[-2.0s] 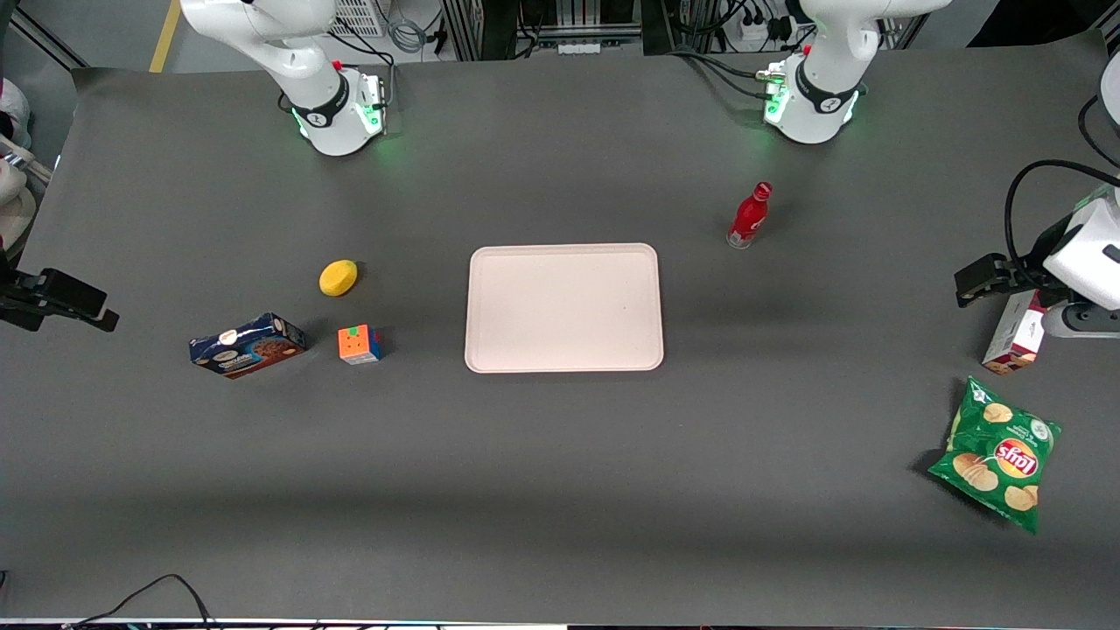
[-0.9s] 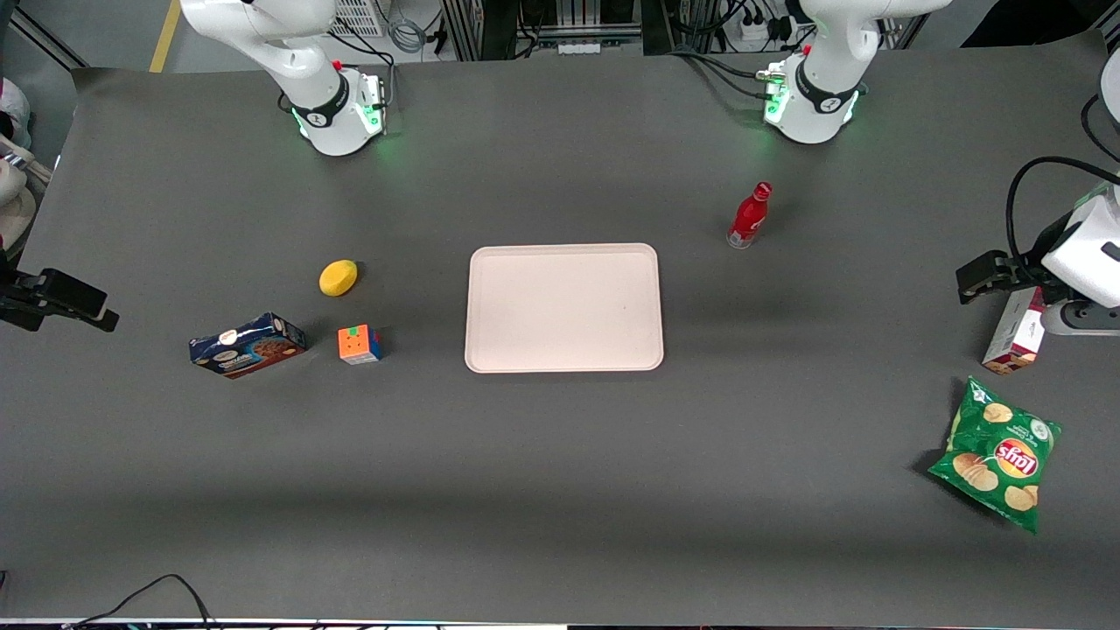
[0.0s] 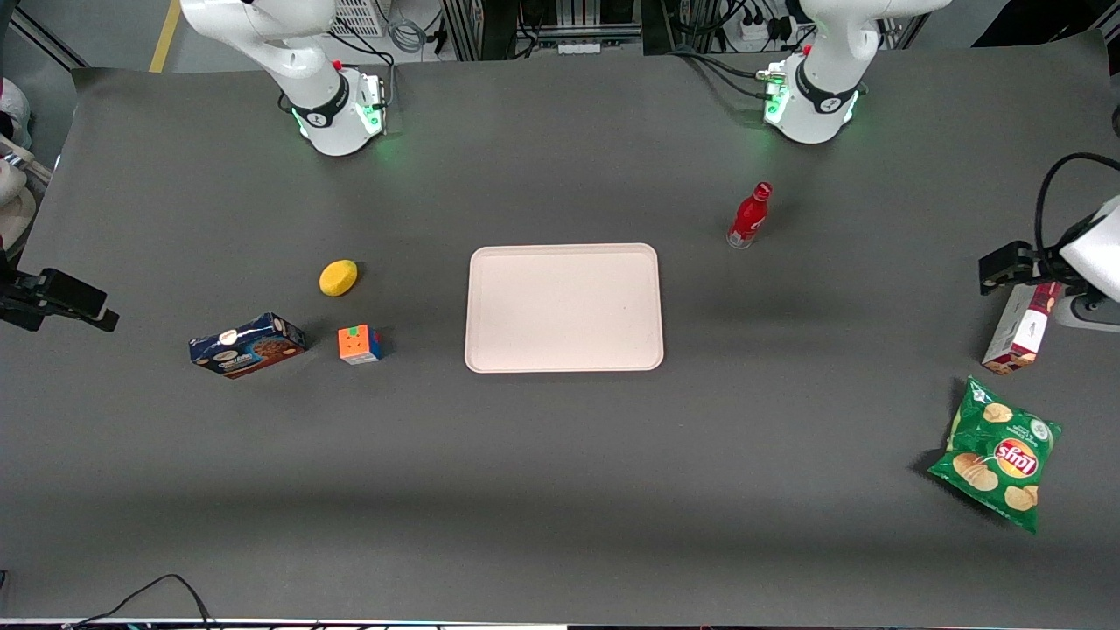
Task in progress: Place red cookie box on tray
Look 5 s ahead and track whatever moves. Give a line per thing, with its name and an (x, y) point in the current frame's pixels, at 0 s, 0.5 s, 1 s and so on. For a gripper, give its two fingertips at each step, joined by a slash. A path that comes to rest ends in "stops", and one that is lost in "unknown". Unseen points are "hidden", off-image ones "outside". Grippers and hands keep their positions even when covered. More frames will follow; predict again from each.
red cookie box: (1027, 311) (1027, 311) (1027, 311) (1027, 311) (1027, 311) (1027, 311) (1027, 311) (1027, 311) (1028, 312) (1060, 324) (1093, 337)
gripper: (983, 289)/(1061, 297) (1026, 274)/(1104, 295) (1024, 271)/(1098, 293) (1047, 259)/(1111, 286) (1042, 244)/(1095, 275) (1017, 253)/(1067, 280) (1020, 269)/(1072, 294) (1011, 283)/(1061, 307) (1006, 303)/(1055, 327) (1014, 317)/(1030, 325) (1064, 340)/(1080, 347)

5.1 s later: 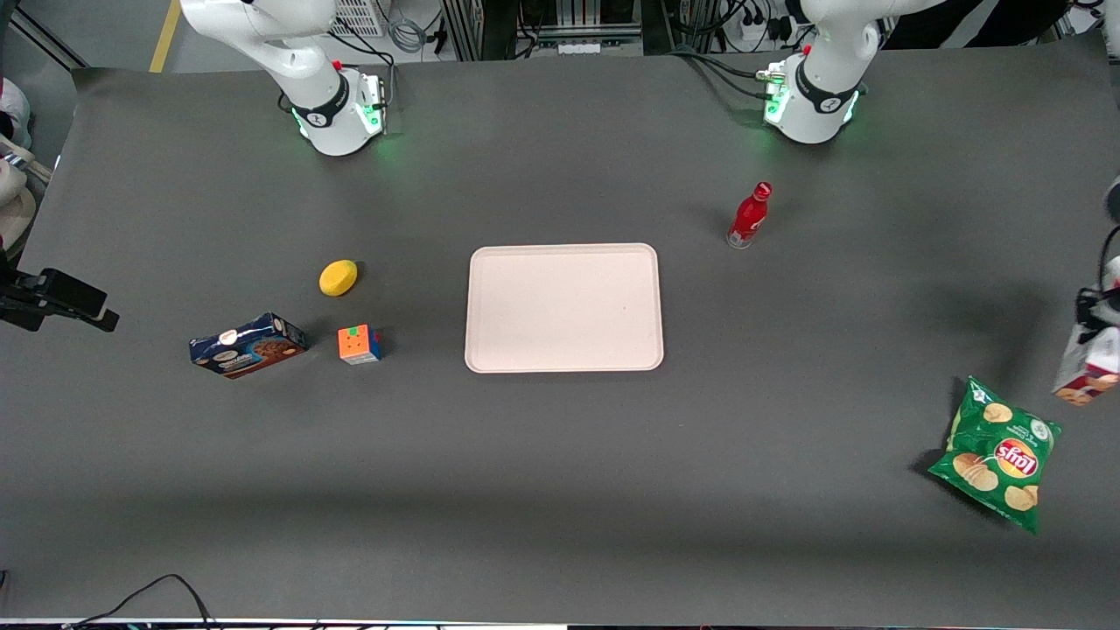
red cookie box: (1099, 340) hidden hidden (1041, 308) (900, 303) (783, 284) (666, 265) (628, 264) (620, 280) (625, 291) (628, 295)
gripper: (1083, 340)/(1098, 347) outside outside (1021, 321)/(1037, 326) (867, 316)/(883, 318) (708, 280)/(723, 280) (646, 271)/(659, 270) (605, 262)/(617, 261) (617, 292)/(629, 292) (620, 302)/(631, 302) (623, 305)/(633, 305)

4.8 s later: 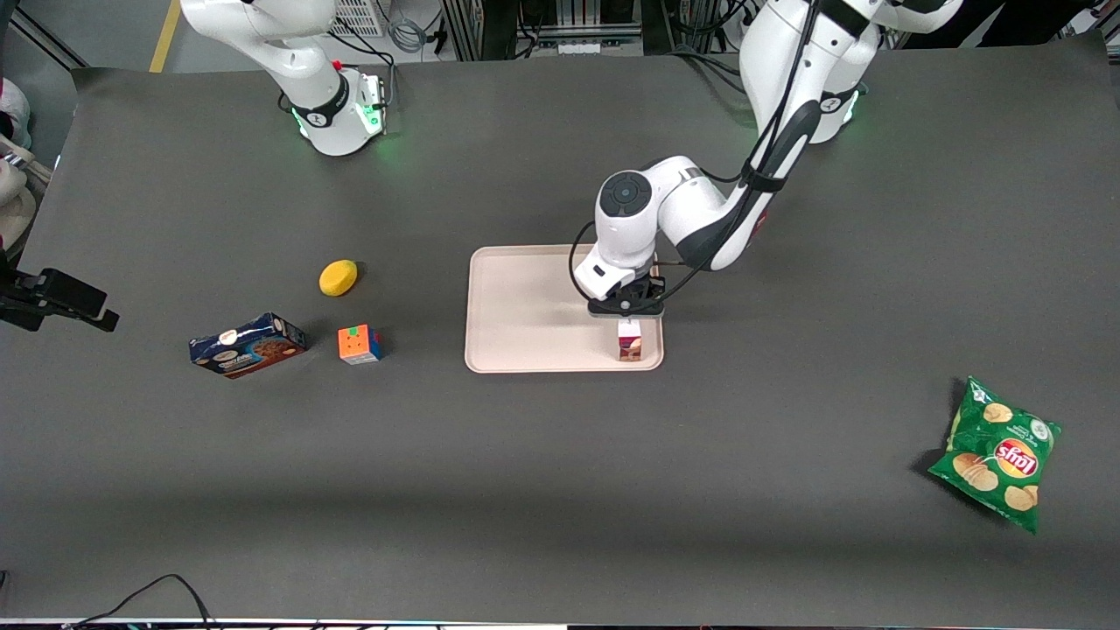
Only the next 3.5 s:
gripper: (622, 305)/(633, 305) (620, 305)/(639, 305) (608, 307)/(654, 306) (644, 282)/(700, 282) (755, 239)/(829, 245) (890, 242)/(971, 247) (900, 247)/(977, 250) (915, 251)/(988, 253)

